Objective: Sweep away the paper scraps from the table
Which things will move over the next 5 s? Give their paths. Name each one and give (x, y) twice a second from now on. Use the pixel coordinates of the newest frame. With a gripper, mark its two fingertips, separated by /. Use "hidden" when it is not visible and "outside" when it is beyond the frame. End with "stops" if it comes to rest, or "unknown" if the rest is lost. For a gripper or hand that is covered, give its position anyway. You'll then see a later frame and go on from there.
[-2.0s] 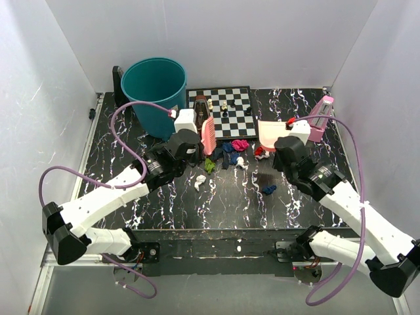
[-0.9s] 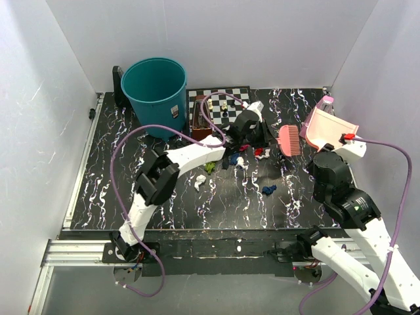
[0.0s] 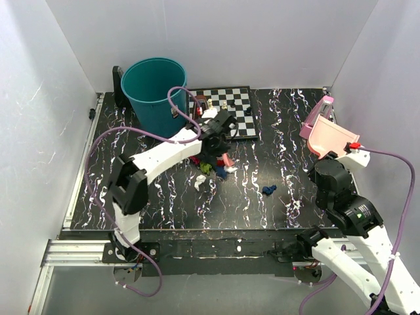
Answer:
pink hand brush: (224, 158) (254, 150) (269, 180) (238, 175) (196, 158) (181, 153) (181, 154) (191, 161) (196, 167) (188, 159) (174, 158)
pink dustpan: (331, 139) (326, 140) (321, 140) (297, 148) (268, 159) (245, 182) (229, 195) (219, 191) (212, 182) (214, 180) (218, 182)
white paper scrap: (199, 182) (199, 182) (199, 182) (197, 184) (195, 186) (195, 186) (195, 186) (194, 189) (192, 193) stops
green paper scrap: (205, 167) (201, 169) (201, 169) (196, 169) (190, 169) (190, 169) (190, 169) (195, 175) (201, 180) (202, 176) (203, 177)
dark blue paper scrap: (268, 190) (268, 190) hidden hidden (206, 172) (208, 177) (209, 180) (214, 184) (220, 188) (222, 186) (224, 187)
small white paper scrap: (230, 169) (223, 173) (223, 173) hidden hidden hidden (205, 171) (210, 176) (218, 181) (221, 178) (223, 180)
black paper scrap: hidden (205, 159) hidden hidden hidden (199, 157) (199, 157) (198, 162) (196, 168) stops
robot's left gripper: (221, 153)/(222, 152) (242, 152)/(243, 151) (266, 181)/(267, 181) (226, 167)/(228, 168) (194, 153)/(195, 153) (171, 145)/(173, 145) (182, 147)/(184, 148) (194, 155)/(195, 156) (195, 164)/(197, 165) (184, 154)/(186, 155) (171, 151)/(174, 152)
robot's right gripper: (317, 161)/(323, 164) (313, 161)/(319, 165) (310, 161)/(316, 165) (294, 162)/(300, 164) (272, 174)/(278, 174) (249, 197)/(254, 194) (243, 207)/(248, 204) (234, 203)/(239, 200) (229, 194)/(234, 191) (231, 195)/(236, 191) (233, 198)/(238, 195)

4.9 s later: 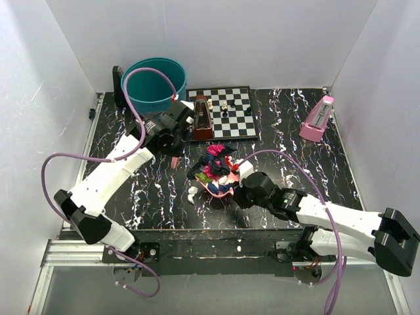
pink hand brush: (175, 158) (165, 159) (158, 160) hidden hidden hidden hidden hidden hidden hidden hidden
pink dustpan: (219, 182) (213, 180) (200, 161) (172, 118) (153, 96) (144, 80) (140, 73) (139, 72) (146, 83) (150, 82) (148, 72)
green paper scrap: (203, 177) (199, 176) (186, 158) (159, 115) (142, 92) (132, 73) (138, 64) (142, 60) hidden hidden hidden
red paper scrap: (229, 162) (225, 159) (214, 139) (196, 102) hidden (161, 63) hidden hidden hidden hidden hidden
dark blue paper scrap: (224, 188) (220, 186) (208, 168) (182, 125) (162, 103) (151, 87) hidden hidden hidden hidden hidden
small white paper scrap: (223, 180) (219, 178) (207, 160) (181, 117) (161, 96) (150, 82) (149, 77) (149, 75) hidden hidden hidden
robot's left gripper: (174, 151)/(176, 151) (159, 150)/(161, 150) (150, 150)/(153, 150) (133, 158)/(136, 158) (132, 162)/(134, 162) (136, 161)/(138, 161) stops
robot's right gripper: (233, 197)/(238, 193) (230, 198)/(235, 194) (219, 180)/(224, 176) (189, 138)/(195, 134) (171, 112)/(177, 109) (155, 99)/(160, 99) (152, 91)/(155, 93) (147, 88)/(149, 91) (151, 95)/(152, 99) (157, 98)/(157, 103) (158, 90)/(158, 95)

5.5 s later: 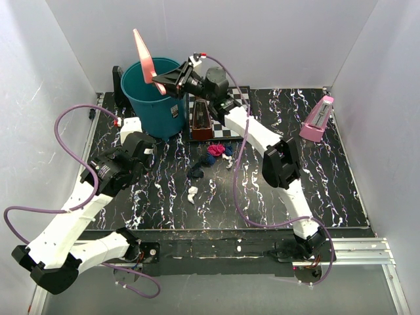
pink hand brush: hidden hidden (163, 176) (179, 182) (176, 175) (178, 177) (190, 190) hidden (196, 152) (206, 158) (212, 169)
pink dustpan: (146, 60) (159, 66) (220, 100) (249, 154) (241, 181) (233, 200) (227, 202) (224, 203) (222, 200) (221, 195) (221, 190)
white paper scrap: (192, 194) (192, 194) (192, 194) (192, 194) (192, 194) (193, 194) (198, 191) (204, 186) (208, 182) (207, 183) (208, 194)
magenta paper scrap: (216, 150) (216, 150) (216, 150) (216, 150) (217, 148) (218, 146) (218, 146) (218, 146) (219, 146) (224, 153) (224, 157)
black paper scrap: (195, 172) (195, 172) (195, 172) (196, 172) (205, 172) (211, 171) (211, 171) (210, 170) (210, 170) (210, 172) (218, 185)
robot's left gripper: (139, 161)/(141, 161) (143, 162)/(145, 162) (162, 170)/(164, 170) (181, 176)/(183, 176) (197, 162)/(199, 162) (169, 170)/(171, 171) (191, 181)/(193, 181) (180, 157)/(182, 157) (194, 146)/(195, 148) (210, 149)/(211, 151) (213, 164)/(214, 165)
robot's right gripper: (154, 79)/(154, 83) (170, 86)/(173, 88) (228, 125)/(233, 124) (259, 172)/(265, 171) (257, 199)/(262, 196) (246, 213)/(251, 209) (247, 210)/(251, 205) (247, 214)/(251, 210) (239, 210)/(243, 206) (238, 205)/(243, 201) (237, 203)/(241, 200)

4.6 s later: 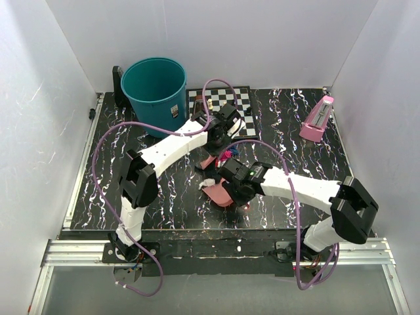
pink hand brush: (209, 159) (213, 172) (207, 156) (212, 150) (225, 150) (223, 152) (208, 149) (165, 147) (146, 159) (152, 163) (156, 165)
pink dustpan: (220, 194) (222, 189) (221, 187) (225, 186) (231, 186) (231, 180) (232, 169) (222, 150) (191, 120) (160, 103) (147, 86)
white paper scrap: (207, 184) (208, 197) stops
magenta paper scrap: (225, 156) (223, 158) (223, 158) (222, 161) (219, 166) (224, 170) (229, 168) (222, 150) (192, 116) (161, 97) (151, 79)
dark blue paper scrap: (233, 152) (233, 152) (233, 152) (235, 153) (239, 155) hidden hidden hidden (251, 168) stops
black paper scrap: (210, 173) (221, 189) (220, 187) (223, 185) (227, 185) (230, 183) (233, 178) (225, 161) (195, 128) (162, 109) (150, 91)
robot's left gripper: (212, 155)/(213, 156) (212, 163)/(213, 164) (203, 148)/(204, 149) (211, 144)/(213, 145) (223, 146)/(224, 147) (226, 158)/(227, 160) (206, 147)/(207, 148) (157, 151)/(159, 151) (138, 163)/(140, 162) (146, 168)/(148, 168) (149, 170)/(151, 170)
robot's right gripper: (237, 204)/(242, 201) (237, 202)/(242, 199) (237, 199)/(242, 196) (241, 204)/(246, 201) (246, 202)/(251, 200) (245, 200)/(250, 197) (245, 189)/(250, 186) (240, 171)/(245, 168) (206, 139)/(212, 136) (170, 127)/(175, 126) (153, 104)/(158, 104)

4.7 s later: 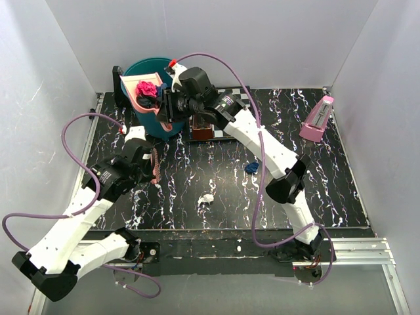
pink hand brush: (154, 165) (157, 165) (157, 165) (156, 166) (154, 164) (152, 162) (158, 153) (182, 144) (207, 135) (213, 150) (207, 160)
pink dustpan: (145, 95) (150, 78) (149, 77) (150, 71) (154, 65) (159, 64) (179, 81) (202, 123) (225, 165) (227, 171) (233, 173)
magenta paper scrap: (146, 89) (154, 72) (156, 74) hidden hidden hidden hidden hidden hidden hidden hidden
black paper scrap: (147, 101) (152, 82) (155, 83) hidden hidden hidden hidden hidden hidden hidden hidden
robot's left gripper: (147, 170)/(149, 170) (150, 169)/(152, 169) (150, 170)/(152, 169) (149, 170)/(151, 170) (148, 171)/(150, 170) (146, 169)/(148, 169) (144, 160)/(146, 160) (159, 137)/(161, 137) (195, 139)/(197, 139) (204, 160)/(206, 160) (199, 162)/(201, 162)
robot's right gripper: (157, 118)/(162, 117) (154, 101)/(159, 102) (152, 100)/(155, 102) (152, 87)/(153, 91) (157, 94)/(158, 99) (158, 86)/(159, 90) (201, 108)/(205, 107) (243, 184)/(248, 182) (241, 188)/(246, 185) (240, 180)/(245, 177) (242, 177)/(248, 175)

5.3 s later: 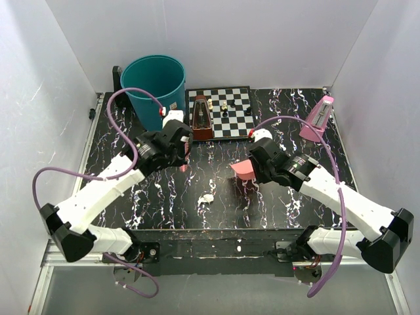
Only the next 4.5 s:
pink hand brush: (184, 156) (183, 192) (201, 183) (221, 167) (245, 152) (262, 166) (230, 165) (217, 148) (197, 139) (207, 146)
pink dustpan: (247, 171) (268, 172) (272, 163) (277, 154) (282, 146) (285, 147) (274, 155) (253, 177) (234, 189) (232, 188)
white paper scrap: (206, 199) (206, 199) (217, 192) (231, 182) (243, 174) (240, 175) (222, 178) (214, 174) stops
dark blue paper scrap: hidden (251, 168) (252, 168) (252, 168) (252, 168) (252, 168) hidden (218, 163) stops
robot's left gripper: (178, 157)/(180, 157) (177, 183)/(179, 183) (192, 199)/(194, 199) (225, 169)/(227, 169) (237, 153)/(238, 152) (255, 165)/(256, 165) (219, 160)/(221, 160) (210, 141)/(212, 141) (193, 134)/(194, 135) (204, 142)/(205, 142)
robot's right gripper: (257, 175)/(263, 173) (273, 168)/(280, 167) (276, 162)/(282, 162) (280, 158)/(287, 158) (290, 158)/(297, 158) (292, 160)/(300, 160) (284, 165)/(291, 164) (266, 182)/(272, 180) (248, 197)/(252, 193) (244, 196)/(249, 193)

